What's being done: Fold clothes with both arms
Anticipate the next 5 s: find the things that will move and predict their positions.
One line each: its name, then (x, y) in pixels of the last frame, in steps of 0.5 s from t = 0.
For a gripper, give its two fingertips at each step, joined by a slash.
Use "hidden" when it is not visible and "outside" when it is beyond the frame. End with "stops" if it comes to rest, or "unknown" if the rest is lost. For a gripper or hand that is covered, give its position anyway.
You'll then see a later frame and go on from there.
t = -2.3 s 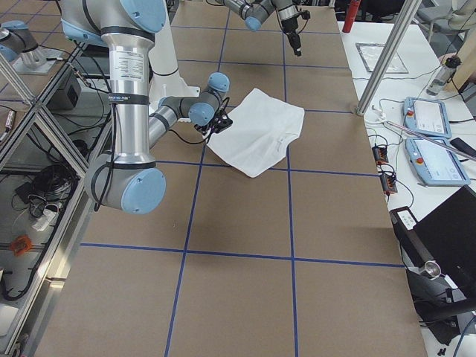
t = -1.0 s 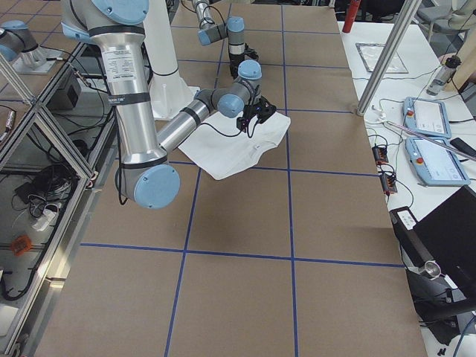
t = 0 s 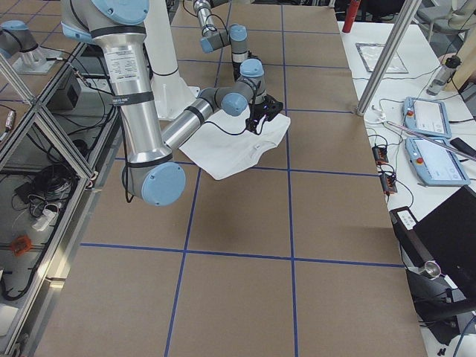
white cloth garment: (234, 137) (234, 137) (238, 133) (246, 127) (265, 117) (274, 113) stops
robot's left gripper: (241, 92)/(245, 96) (243, 93)/(247, 96) (246, 93)/(249, 96) (267, 85)/(267, 86) (304, 85)/(304, 85) (318, 83)/(319, 84) (316, 80)/(320, 82) (314, 79)/(318, 81) (313, 79)/(317, 81) (312, 79)/(316, 82) (309, 79)/(313, 81)
robot's right gripper: (268, 121)/(256, 133) (267, 120)/(255, 133) (267, 120)/(254, 133) (265, 120)/(253, 133) (264, 120)/(252, 133) (254, 118)/(243, 130) (238, 121)/(225, 131) (232, 125)/(219, 134) (235, 126)/(224, 134) (232, 129)/(230, 130) (233, 126)/(232, 126)

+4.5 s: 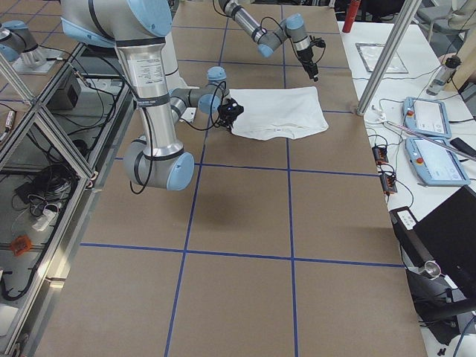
white cloth garment: (277, 113) (275, 113) (274, 114) (272, 114) (271, 115) (271, 114) (265, 113) (258, 112) (252, 111) (257, 112) (262, 113)
robot's left gripper: (312, 79)/(316, 82) (308, 79)/(312, 81) (280, 80)/(285, 81) (247, 83)/(252, 85) (226, 89)/(231, 92) (223, 89)/(228, 92) (221, 91)/(224, 93) (221, 89)/(221, 89) (208, 77)/(209, 77) (225, 67)/(225, 67) (256, 73)/(257, 73)
robot's right gripper: (232, 129)/(231, 129) (233, 125)/(232, 126) (227, 122)/(226, 123) (224, 121)/(223, 122) (224, 120)/(223, 121) (224, 119)/(223, 120) (224, 118)/(223, 119) (222, 117)/(222, 118) (207, 111)/(206, 111) (225, 102)/(224, 102) (259, 105)/(259, 106)

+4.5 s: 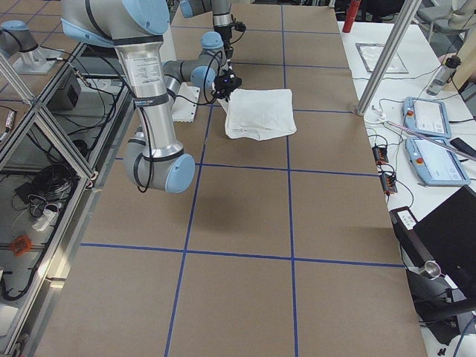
white cloth garment: (257, 112) (263, 113) (269, 114) (273, 114) stops
robot's left gripper: (228, 67)/(229, 67) (259, 74)/(259, 74) (277, 80)/(277, 80) (284, 80)/(285, 81) (289, 74)/(295, 77) (289, 60)/(291, 65) (292, 34)/(287, 41) (294, 9)/(288, 15) (285, 0)/(279, 7) outside outside/(272, 1)
robot's right gripper: (228, 101)/(227, 102) (262, 106)/(261, 107) (282, 115)/(281, 116) (296, 119)/(295, 120) (312, 119)/(306, 127) (321, 140)/(314, 154) (323, 173)/(321, 193) (298, 190)/(299, 213) (276, 192)/(278, 216) (272, 196)/(275, 219) (265, 201)/(267, 224)

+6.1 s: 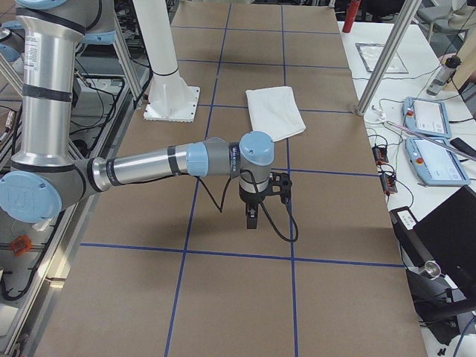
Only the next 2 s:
robot's left gripper: outside/(266, 3) outside/(266, 2) outside outside outside
robot's right gripper: (251, 202)/(251, 226) (243, 206)/(242, 231) (244, 206)/(243, 230) (244, 205)/(244, 230) (248, 209)/(248, 234)

